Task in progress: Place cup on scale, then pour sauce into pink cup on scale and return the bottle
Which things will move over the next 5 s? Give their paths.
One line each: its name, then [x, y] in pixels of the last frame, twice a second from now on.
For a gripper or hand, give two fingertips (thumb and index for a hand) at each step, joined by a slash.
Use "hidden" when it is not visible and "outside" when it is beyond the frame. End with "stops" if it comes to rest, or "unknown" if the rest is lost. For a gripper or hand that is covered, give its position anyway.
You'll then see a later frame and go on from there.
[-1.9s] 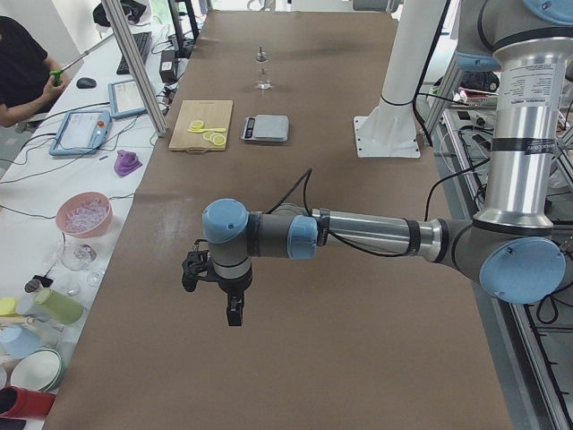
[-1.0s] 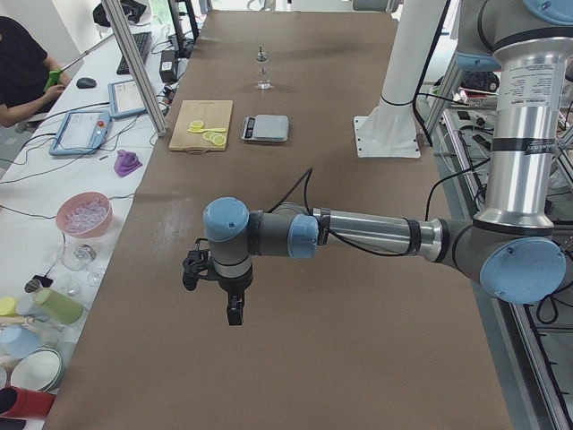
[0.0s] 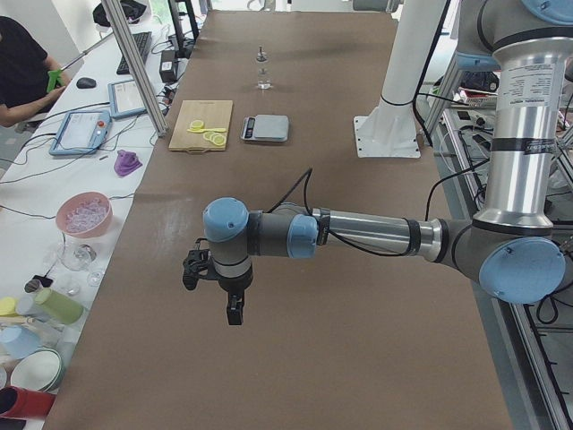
hand on the left: [57, 89]/[66, 87] [57, 89]/[66, 87] [56, 90]/[65, 88] [56, 90]/[65, 89] [56, 90]/[65, 87] [55, 88]/[64, 86] [52, 78]/[64, 89] stops
robot's left gripper: [238, 321]/[242, 289] [236, 319]/[240, 287] [236, 317]/[240, 285] [233, 312]/[239, 281] [232, 308]/[239, 277] [234, 307]/[241, 277] [237, 302]/[243, 271] stops

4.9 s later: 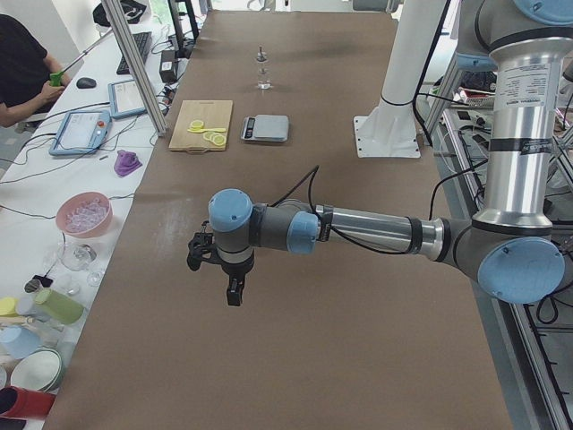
pink cup: hidden hidden [242, 224] [242, 224] [242, 224] [242, 224] [242, 224] [242, 224] [242, 224] [242, 224] [237, 208]
robot's left gripper: [238, 301]/[244, 270] [237, 299]/[243, 268] [232, 293]/[239, 262] [227, 267]/[231, 239] [229, 237]/[229, 212] [234, 229]/[233, 205] [235, 232]/[235, 209] [234, 243]/[235, 220] [240, 242]/[241, 221] [243, 239]/[243, 225] [241, 227]/[241, 227]

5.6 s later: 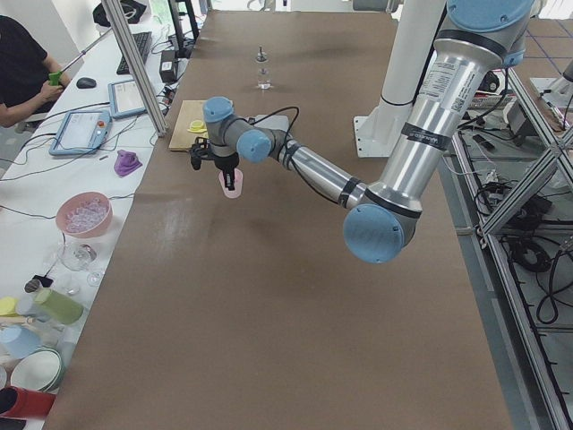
pink cup: [231, 184] [244, 151] [256, 121] [261, 116] [266, 113] [266, 116] stops
robot's left gripper: [232, 185]/[232, 184] [245, 149]/[245, 149] [260, 126]/[260, 125] [263, 117]/[263, 116] [271, 118]/[270, 118] [274, 120]/[274, 119] [272, 121]/[272, 121] [270, 124]/[269, 122] [270, 124]/[265, 112] [261, 122]/[253, 107] [252, 135]/[245, 118]
robot's right gripper: [287, 10]/[286, 4] [286, 10]/[285, 4] [286, 10]/[286, 4] [286, 11]/[285, 5] [286, 12]/[285, 6] [286, 12]/[285, 7] [286, 13]/[286, 7] [286, 13]/[285, 7] [286, 12]/[285, 6] [285, 12]/[284, 6] [278, 25]/[279, 18]

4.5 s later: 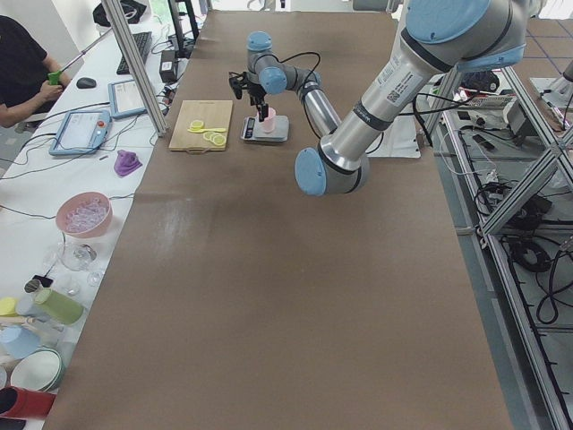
robot's left gripper: [262, 122]/[254, 107] [252, 134]/[245, 118] [249, 138]/[242, 121] [248, 139]/[241, 122] [248, 140]/[241, 123] [247, 142]/[241, 125] [247, 144]/[240, 127] stops
robot's right gripper: [285, 12]/[284, 6] [279, 24]/[279, 17] [280, 43]/[281, 37] [286, 62]/[286, 55] [286, 67]/[285, 58] [284, 76]/[283, 65] [282, 79]/[279, 69] [277, 80]/[275, 69] [270, 80]/[268, 68] [265, 82]/[263, 71] [264, 83]/[262, 71]

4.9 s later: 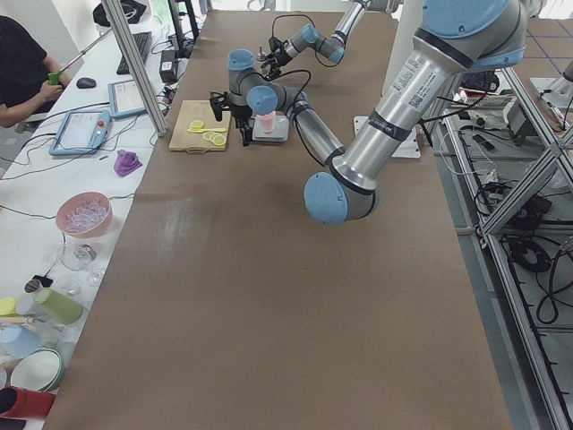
clear glass sauce bottle: [262, 71] [261, 67] [259, 64] [257, 60] [254, 54] [258, 60] [264, 65] [269, 69] [271, 72] [269, 77] [267, 81]
robot's left gripper: [245, 147]/[239, 130] [245, 147]/[239, 130] [245, 147]/[239, 130] [246, 147]/[239, 131] [241, 153]/[234, 136] [224, 176]/[221, 157] [214, 221]/[214, 199] [210, 257]/[213, 232] [211, 269]/[214, 243] [211, 277]/[213, 250] [211, 277]/[213, 251]
robot's right gripper: [264, 83]/[262, 71] [264, 83]/[262, 72] [261, 82]/[260, 74] [257, 73]/[256, 66] [253, 67]/[251, 57] [256, 73]/[254, 61] [262, 78]/[259, 65] [268, 80]/[265, 66] [269, 84]/[266, 70] stops

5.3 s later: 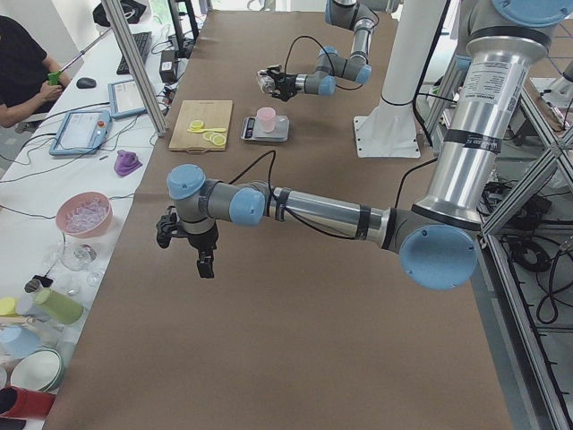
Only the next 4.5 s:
clear glass sauce bottle: [266, 83] [264, 84] [262, 80] [260, 77] [259, 76] stops
robot's right gripper: [263, 90]/[261, 76] [260, 88]/[258, 75] [258, 85]/[256, 72] [257, 83]/[256, 70] [256, 82]/[255, 68] [254, 79]/[254, 66] [253, 78]/[254, 65] [252, 76]/[253, 63] [253, 79]/[254, 65] [257, 84]/[257, 69]

